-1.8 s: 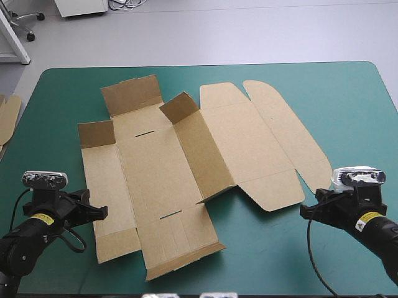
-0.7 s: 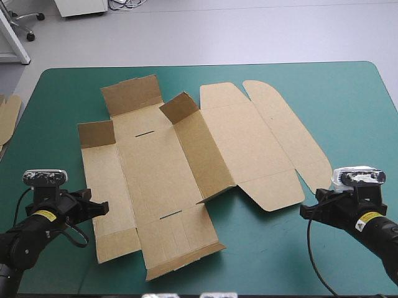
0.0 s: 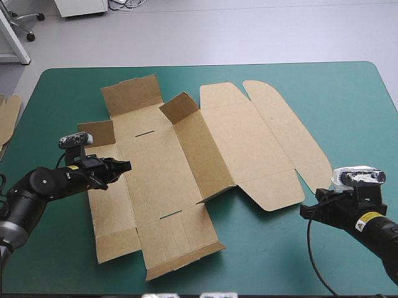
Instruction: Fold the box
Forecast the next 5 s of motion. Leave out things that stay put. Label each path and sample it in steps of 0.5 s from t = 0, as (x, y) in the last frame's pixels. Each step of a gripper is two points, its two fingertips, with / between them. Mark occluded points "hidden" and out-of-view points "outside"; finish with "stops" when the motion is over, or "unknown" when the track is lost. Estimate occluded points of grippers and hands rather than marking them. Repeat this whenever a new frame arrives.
left gripper: (116, 168)/(118, 170) (99, 161)/(100, 166) (92, 173)/(89, 177) (96, 178)/(90, 184) (93, 186)/(88, 191) (96, 189)/(91, 195) (105, 190)/(100, 195) (116, 186)/(111, 192) (122, 187)/(118, 192) (123, 190)/(121, 192) (114, 179)/(113, 181)

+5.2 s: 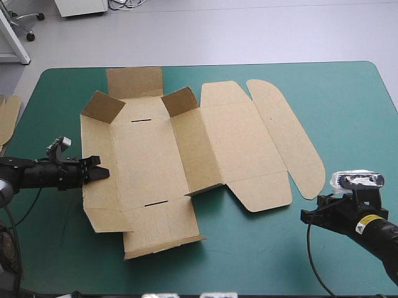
brown cardboard box: (194, 156) (201, 155) (206, 168) (212, 186) (208, 192) (203, 199) (201, 202) (201, 202) (204, 204) (207, 206) (208, 207)
left gripper: (109, 173)/(109, 175) (113, 150)/(112, 152) (122, 131)/(121, 131) (147, 128)/(145, 127) (159, 128)/(158, 126) (172, 127)/(171, 125) (178, 130)/(177, 127) (180, 133)/(179, 131) (182, 137)/(181, 135) (184, 141)/(184, 138) (185, 142)/(184, 140)
right gripper: (318, 202)/(320, 199) (316, 203)/(319, 200) (314, 204)/(317, 201) (313, 205)/(316, 201) (312, 204)/(315, 201) (312, 203)/(314, 200) (310, 197)/(313, 193) (308, 187)/(310, 184) (301, 162)/(303, 159) (293, 133)/(295, 130) (296, 113)/(297, 111)

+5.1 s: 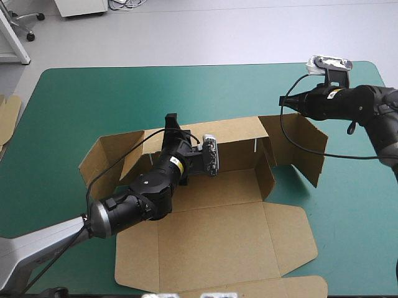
right gripper: (297, 110)/(298, 107) (293, 109)/(294, 106) (293, 120)/(294, 117) (287, 139)/(288, 136) (278, 154)/(279, 151) (270, 156)/(270, 154) (266, 162)/(267, 160) (261, 168)/(262, 166) (257, 169)/(257, 166) (262, 180)/(263, 177) (271, 174)/(272, 171)

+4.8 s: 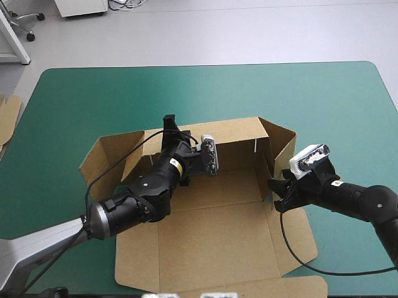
right gripper: (267, 184)/(269, 181) (277, 160)/(278, 157) (287, 137)/(288, 134) (297, 118)/(299, 113) (297, 116)/(301, 111) (290, 131)/(292, 122) (284, 146)/(286, 137) (277, 159)/(279, 152) (271, 171)/(271, 166) (260, 175)/(267, 167) (252, 176)/(264, 165)

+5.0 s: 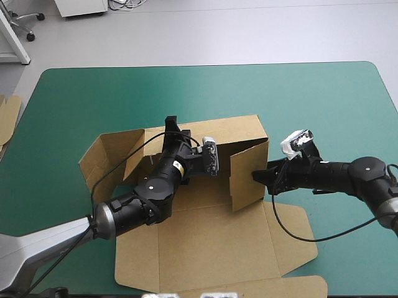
left gripper: (185, 142)/(184, 139) (185, 141)/(184, 139) (185, 140)/(184, 138) (184, 137)/(183, 135) (184, 137)/(183, 134) (183, 138)/(182, 134) (182, 140)/(181, 133) (187, 148)/(185, 132) (193, 161)/(187, 137) (173, 154)/(160, 135) (119, 118)/(101, 108)
right gripper: (252, 176)/(264, 165) (251, 174)/(266, 162) (250, 171)/(266, 159) (248, 164)/(264, 154) (246, 155)/(261, 148) (248, 152)/(258, 148) (250, 149)/(255, 147) stops

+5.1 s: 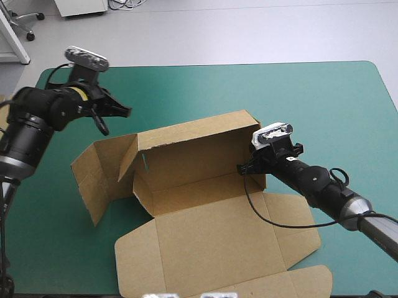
brown cardboard box: (202, 206) (201, 206) (202, 205) (212, 205) (224, 204) (226, 207) (228, 209) stops
left gripper: (109, 112)/(90, 103) (95, 110)/(78, 106) (83, 109)/(67, 108) stops
right gripper: (251, 148)/(254, 147) (250, 148)/(253, 147) (252, 148)/(255, 147) (274, 148)/(277, 146) (275, 139)/(279, 138) (265, 146)/(269, 144) (258, 148)/(263, 147) (256, 144)/(265, 142) (255, 142)/(266, 140) (255, 145)/(267, 142) (254, 147)/(266, 145)

